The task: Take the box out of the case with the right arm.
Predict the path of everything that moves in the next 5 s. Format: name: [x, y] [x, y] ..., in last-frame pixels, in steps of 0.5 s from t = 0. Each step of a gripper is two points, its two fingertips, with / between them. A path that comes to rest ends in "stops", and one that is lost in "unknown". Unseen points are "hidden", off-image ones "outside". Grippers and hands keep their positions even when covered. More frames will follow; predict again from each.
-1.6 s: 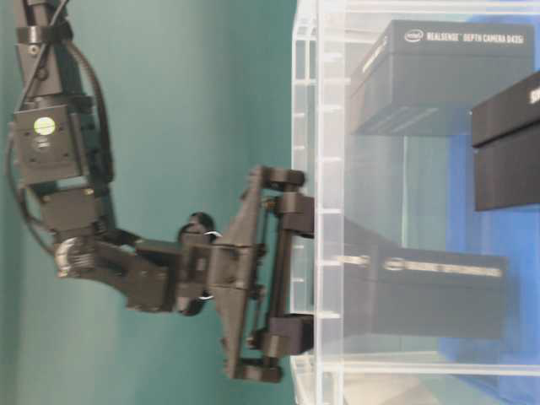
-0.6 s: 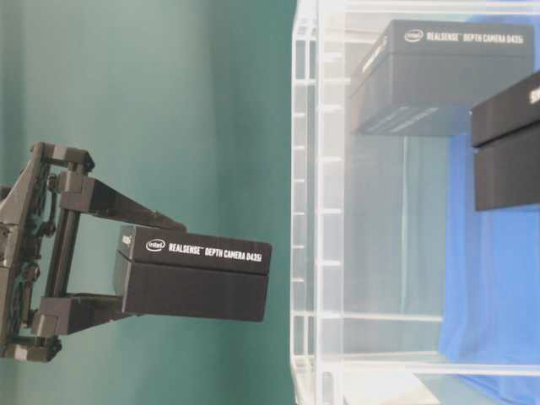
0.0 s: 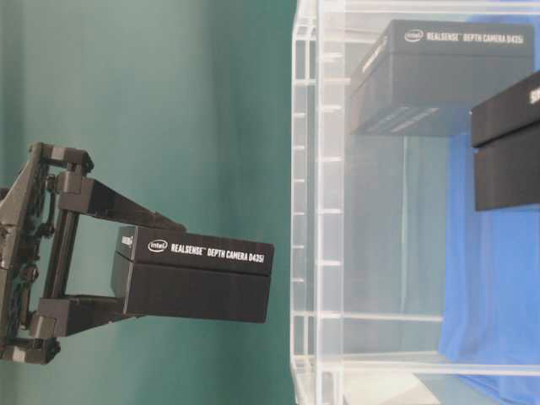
black RealSense camera box: [193, 274] [193, 274] [193, 274] [193, 274] [193, 274] [189, 288] [167, 317] [147, 335] [205, 346] [414, 370] [453, 368]
robot's right gripper: [160, 303]/[172, 229] [160, 302]/[171, 230] [160, 303]/[171, 230] [161, 303]/[172, 230] [160, 303]/[171, 230] [155, 312]/[168, 236] [128, 351]/[146, 254] [88, 372]/[113, 238] [111, 375]/[134, 245] outside/[348, 299] outside

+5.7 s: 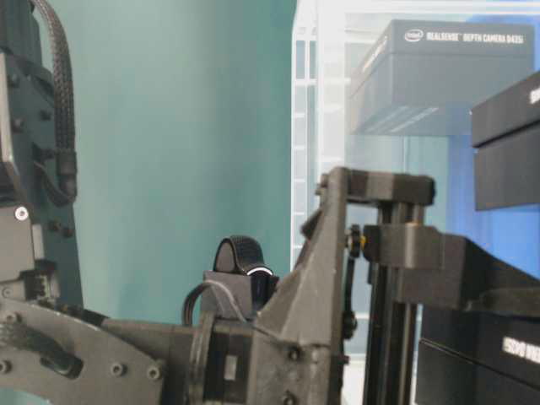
black RealSense camera box: [498, 363] [504, 360] [511, 356] [515, 354] stops
robot's right gripper: outside outside outside outside/[309, 247] [289, 401]/[301, 238] [262, 211]/[269, 59] outside outside outside outside outside

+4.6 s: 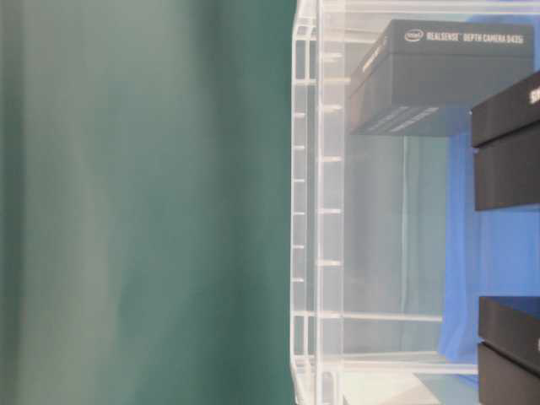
robot's right gripper: outside outside [241, 16]/outside [243, 136]/[255, 48] [243, 143]/[256, 51] [244, 143]/[256, 50] [244, 142]/[256, 49] [244, 142]/[256, 49] [244, 143]/[256, 49] [257, 135]/[267, 42] [325, 133]/[332, 39]

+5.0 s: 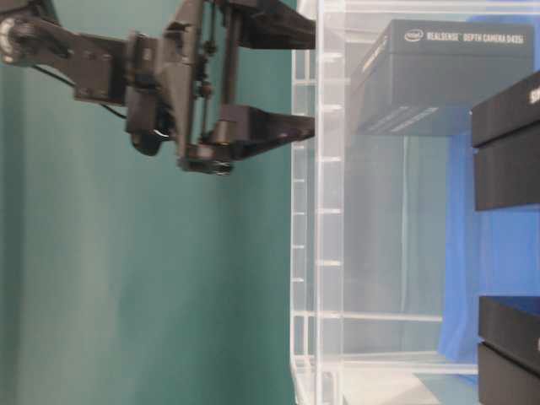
black RealSense camera box: [443, 78] [443, 77] [444, 75] [444, 73] [429, 73] [355, 71] [262, 66] [220, 62] stops
robot's right gripper: [329, 133]/[335, 39] [382, 139]/[387, 46] [388, 141]/[392, 48] [387, 126]/[389, 58] [384, 124]/[385, 56] [306, 123]/[307, 55] [200, 112]/[200, 43] [172, 112]/[173, 43] stops

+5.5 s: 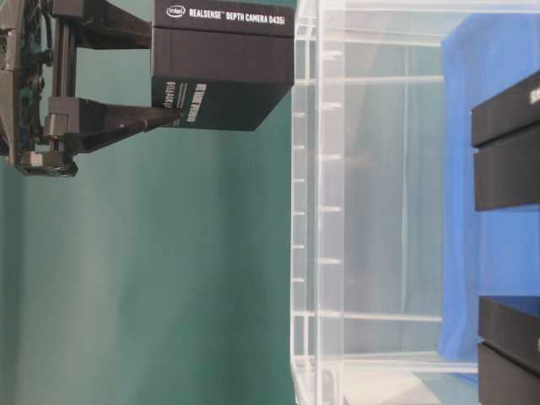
black RealSense camera box: [220, 62] [219, 56] [213, 37] [196, 10] [184, 0] [206, 0] [306, 0] [439, 0] hidden hidden hidden
robot's right gripper: [172, 112]/[173, 43] [169, 111]/[170, 40] [157, 91]/[156, 7] [130, 42]/outside outside outside outside outside outside outside outside

